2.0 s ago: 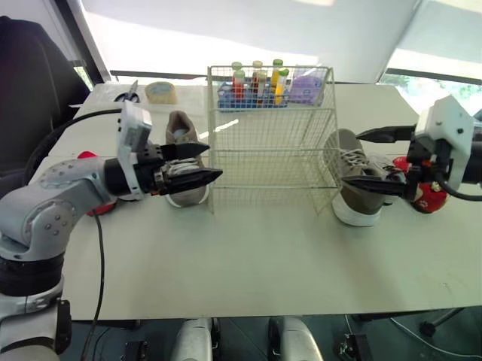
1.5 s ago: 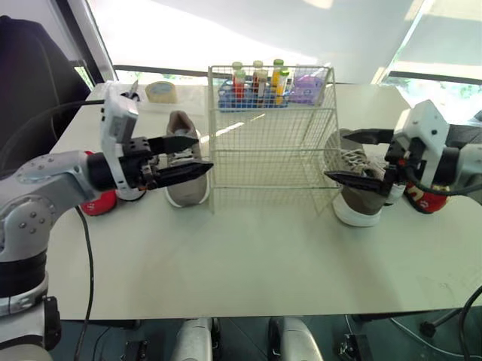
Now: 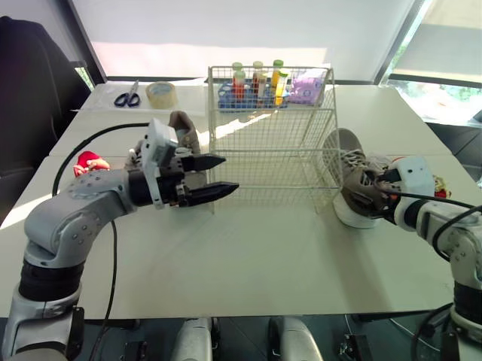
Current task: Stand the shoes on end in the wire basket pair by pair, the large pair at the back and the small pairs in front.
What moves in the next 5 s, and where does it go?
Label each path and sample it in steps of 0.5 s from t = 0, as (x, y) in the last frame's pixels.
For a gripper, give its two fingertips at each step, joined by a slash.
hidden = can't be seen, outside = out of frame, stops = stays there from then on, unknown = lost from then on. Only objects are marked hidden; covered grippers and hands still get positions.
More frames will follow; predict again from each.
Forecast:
large grey sneaker: (355, 178) (353, 178) (384, 105) (322, 45) (258, 96) (247, 101) (242, 54) (244, 53) (246, 51) (253, 47) (283, 36)
left gripper: (240, 185)/(226, 159) (239, 185)/(224, 159) (237, 165)/(224, 137) (212, 94)/(194, 77) (201, 77)/(181, 62) (196, 81)/(185, 74) (179, 50)/(172, 50) (181, 52)/(174, 52) (184, 54)/(177, 53) (187, 59)/(178, 58) (196, 79)/(178, 75)
right gripper: (354, 194)/(367, 172) (364, 190)/(369, 180) (404, 123)/(407, 116) (365, 54)/(377, 41) (312, 102)/(318, 86) (302, 102)/(307, 86) (351, 84)/(376, 69) (324, 67)/(344, 57) (298, 49)/(312, 46) (282, 31)/(292, 32) (309, 12)/(319, 12)

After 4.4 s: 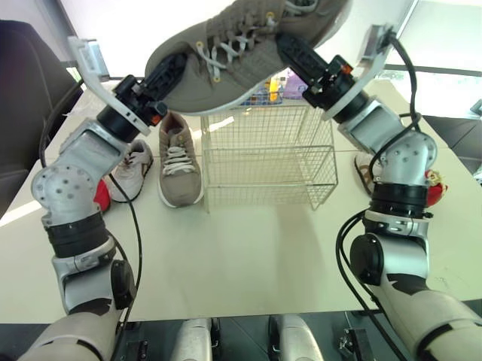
large grey sneaker: (247, 50) (277, 38) (305, 39) (316, 52) (299, 81) (294, 88) stops
large grey sneaker: (180, 161) (180, 161) (180, 161) (180, 161) (180, 161) (180, 161) (180, 161) (180, 161) (176, 162) (177, 144) (178, 160)
left gripper: (185, 55)/(178, 55) (194, 75)/(178, 72) (201, 92)/(178, 86) (209, 96)/(185, 89) (213, 98)/(189, 89) (175, 86)/(147, 83) (167, 115)/(143, 114) (171, 123)/(149, 123) (166, 127)/(155, 126) (163, 107)/(154, 106) (168, 124)/(159, 122)
right gripper: (276, 35)/(286, 36) (304, 16)/(313, 16) (326, 14)/(336, 2) (327, 41)/(342, 20) (323, 65)/(341, 31) (314, 72)/(332, 14) (282, 94)/(296, 27) (277, 96)/(292, 28) (276, 96)/(292, 28) (277, 96)/(293, 29) (269, 99)/(286, 33)

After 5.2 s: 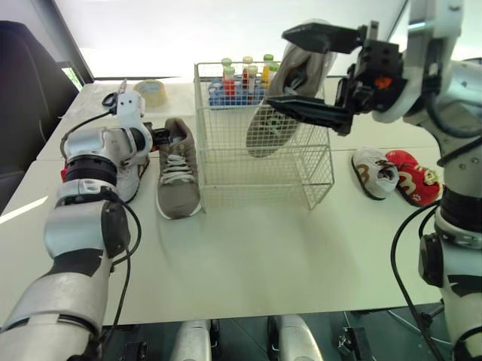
large grey sneaker: (178, 170) (178, 173) (185, 149) (204, 85) (222, 20) (241, 25) (240, 51) (248, 74) (248, 84) stops
left gripper: (170, 135)/(161, 133) (175, 145)/(163, 142) (178, 150)/(163, 147) outside outside outside (222, 10)/(207, 9) (243, 54)/(219, 46) (243, 74)/(208, 65) (233, 112)/(207, 96) (223, 151)/(207, 126)
right gripper: (265, 100)/(282, 35) (263, 100)/(280, 36) (261, 100)/(278, 37) (259, 100)/(276, 36) (257, 100)/(273, 35) (254, 100)/(273, 34) (254, 101)/(274, 34) (254, 99)/(276, 32) (266, 101)/(289, 39) (326, 122)/(355, 82) (387, 143)/(421, 125)

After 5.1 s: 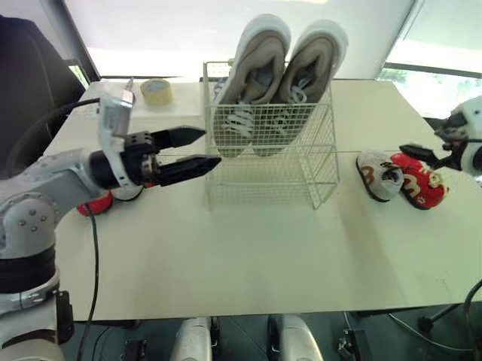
small white shoe: (379, 175) (377, 175) (375, 175) (374, 175) (371, 164) (377, 84) (343, 56) (277, 88) (261, 103) (258, 72) (262, 43)
left gripper: (221, 159)/(206, 132) (225, 160)/(208, 135) (227, 162)/(210, 135) (229, 159)/(211, 131) (227, 149)/(209, 122) (231, 115)/(216, 99) (233, 90)/(220, 83) (231, 81)/(219, 77) (234, 87)/(221, 83) (223, 60)/(213, 59) (221, 34)/(212, 37)
right gripper: (399, 147)/(434, 133) (378, 175)/(410, 150) (371, 176)/(395, 158) (363, 184)/(379, 167) (368, 183)/(376, 170) (386, 112)/(395, 100) (365, 89)/(376, 72) (315, 124)/(325, 102) (299, 139)/(311, 111) (312, 134)/(327, 108) (294, 88)/(311, 79)

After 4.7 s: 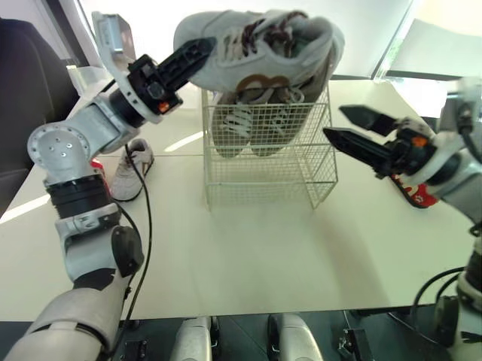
small white shoe: (256, 50) (267, 39) (265, 45) (271, 75) (279, 102) (286, 130) (294, 141) stops
small white shoe: (131, 171) (131, 171) (131, 171) (131, 171) (131, 171) (131, 171) (131, 171) (131, 171) (131, 171) (142, 155) (185, 30)
left gripper: (215, 39)/(206, 41) (225, 31)/(215, 34) (229, 38)/(219, 40) (220, 86)/(208, 83) (219, 106)/(206, 98) (218, 126)/(203, 113) (185, 126)/(163, 116) (146, 137)/(123, 132) (137, 151)/(120, 147) (147, 132)/(137, 131) (170, 10)/(161, 10)
right gripper: (322, 129)/(339, 108) (276, 61)/(292, 60) (285, 38)/(297, 38) (289, 60)/(297, 46) (294, 96)/(300, 72) (298, 132)/(304, 97) (314, 140)/(319, 90) (304, 151)/(309, 91) (290, 161)/(295, 99) (289, 159)/(296, 98) (292, 149)/(300, 90)

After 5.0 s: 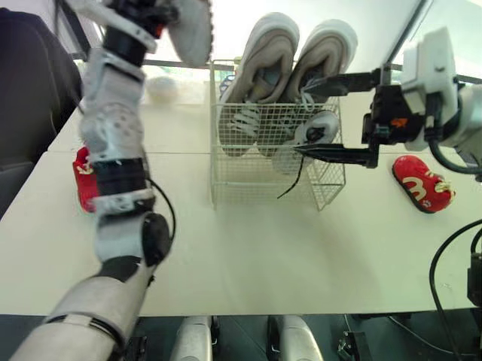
small white shoe: (188, 19) (222, 62) (236, 95) (239, 127) (231, 133) (227, 134) stops
small red shoe: (417, 179) (417, 179) (417, 179) (417, 179) (417, 179) (417, 179) (417, 179) (413, 178) (404, 152) (322, 67) (278, 104)
left gripper: (172, 0)/(163, 0) (213, 35)/(201, 37) (229, 72)/(216, 75) (237, 114)/(212, 99) (232, 132)/(201, 119) (228, 151)/(208, 130) (227, 167)/(214, 140) (231, 173)/(216, 143) (231, 166)/(216, 137) (225, 96)/(219, 85) (235, 124)/(221, 111)
right gripper: (292, 148)/(300, 89) (286, 152)/(293, 92) (283, 155)/(289, 95) (287, 155)/(294, 96) (304, 157)/(314, 105) (372, 170)/(395, 139) (418, 181)/(450, 165) (404, 186)/(429, 171) (405, 167)/(415, 157) (351, 96)/(366, 69) (313, 124)/(320, 96)

